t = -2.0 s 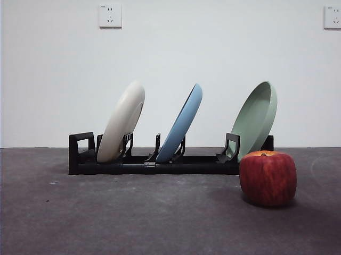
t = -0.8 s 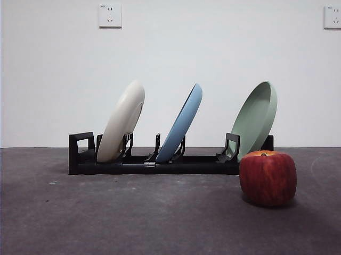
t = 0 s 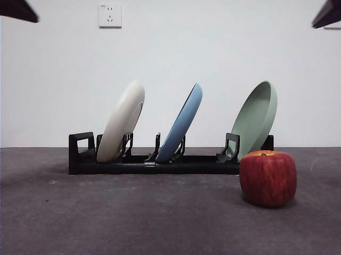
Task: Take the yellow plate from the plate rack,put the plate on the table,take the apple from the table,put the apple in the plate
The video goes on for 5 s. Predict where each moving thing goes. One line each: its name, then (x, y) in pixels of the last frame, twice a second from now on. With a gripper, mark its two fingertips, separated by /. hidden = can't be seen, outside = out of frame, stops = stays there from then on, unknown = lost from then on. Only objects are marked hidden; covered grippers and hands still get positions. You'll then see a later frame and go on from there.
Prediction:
pale yellow plate: (121, 122) (121, 122) (121, 122) (121, 122) (124, 108) (119, 30) (119, 39) (135, 128) (139, 192) stops
left gripper: (36, 22)/(38, 19) (83, 31)/(90, 24) (121, 75)/(140, 63) (123, 91)/(144, 83) (136, 76)/(144, 76) outside outside (178, 124)/(184, 121) (175, 173)/(195, 177) (166, 132)/(205, 145) outside
right gripper: (312, 24)/(314, 28) (286, 24)/(303, 39) (285, 24)/(304, 41) (285, 25)/(304, 41) (285, 25)/(305, 41) (285, 25)/(305, 41) (285, 25)/(304, 41) (285, 25)/(305, 41) (277, 23)/(303, 44) (261, 62)/(299, 77) (246, 157)/(294, 150)

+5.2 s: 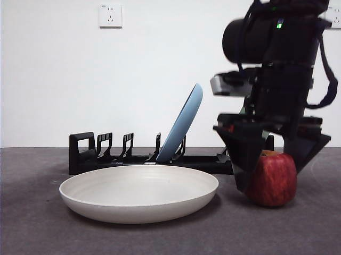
red apple: (267, 178) (260, 154) (160, 71) (142, 140) (143, 174) (141, 174) stops
left gripper: outside outside outside outside outside outside outside outside outside (53, 25)/(57, 20) (22, 75)/(27, 68)
right gripper: (240, 191)/(293, 176) (233, 169)/(283, 152) (133, 77)/(180, 84) (116, 153)/(165, 146) (117, 191)/(167, 178) (112, 173)/(166, 168) (114, 132)/(170, 138) (162, 47)/(200, 60) (237, 14)/(240, 17) (260, 28)/(263, 32) (291, 75)/(294, 80)

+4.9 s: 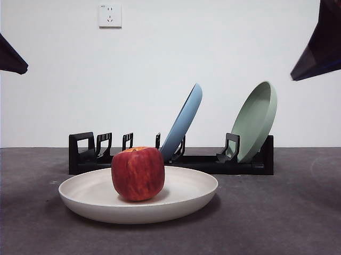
left gripper: (23, 74)/(28, 67) (19, 80)/(25, 73) outside outside outside outside outside outside outside outside outside

